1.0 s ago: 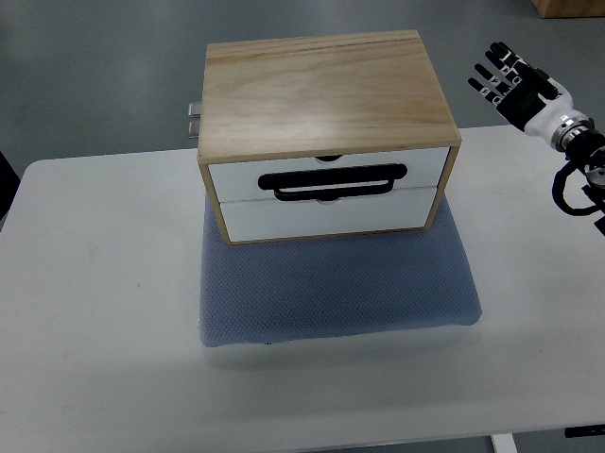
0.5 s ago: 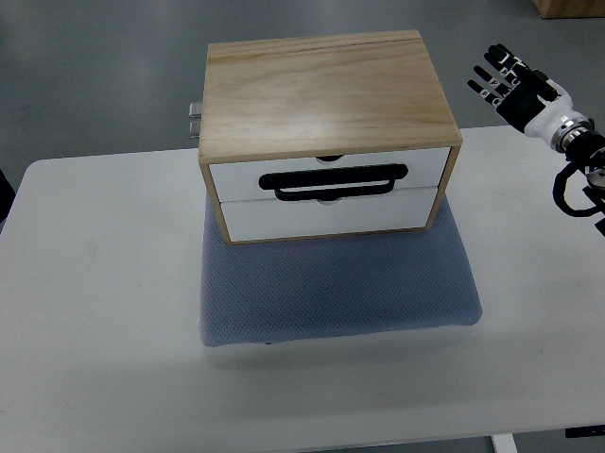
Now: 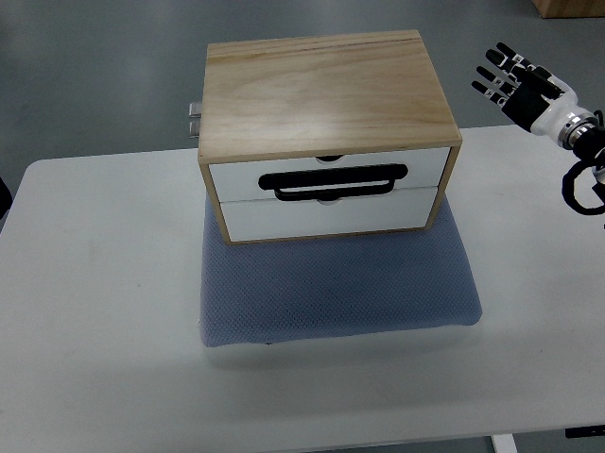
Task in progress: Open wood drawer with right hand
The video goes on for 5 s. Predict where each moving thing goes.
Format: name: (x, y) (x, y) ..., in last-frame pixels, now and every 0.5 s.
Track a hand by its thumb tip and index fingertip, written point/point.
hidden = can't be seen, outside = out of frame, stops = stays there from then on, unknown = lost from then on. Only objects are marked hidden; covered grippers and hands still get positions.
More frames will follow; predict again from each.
white-fronted wooden drawer with black handle: (330, 175) (330, 175) (330, 175) (330, 175) (330, 175) (330, 175) (330, 175) (330, 175) (330, 175) (330, 177) (329, 190)
black and white robot hand: (487, 53)/(497, 44) (503, 67)/(517, 38) (532, 82)/(531, 23) (505, 68)/(479, 5) (400, 157)/(341, 76) (364, 223)/(287, 147) (362, 230)/(292, 161) (366, 228)/(303, 163) (370, 234)/(312, 169) (373, 247)/(315, 182) (373, 272)/(304, 206)

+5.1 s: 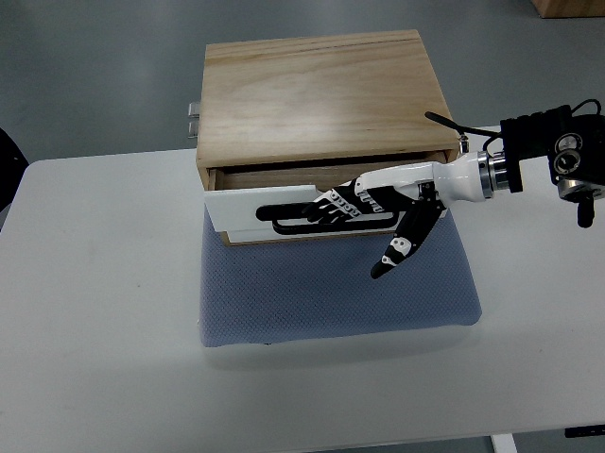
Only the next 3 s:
white-fronted wooden drawer with black handle: (329, 193) (330, 202) (331, 209) stops
black and white robot hand: (372, 277)/(302, 210) (379, 301)/(303, 235) (387, 317)/(305, 249) (389, 308)/(305, 239) (402, 264)/(315, 187) (456, 71)/(408, 1) (532, 0)/(542, 0)

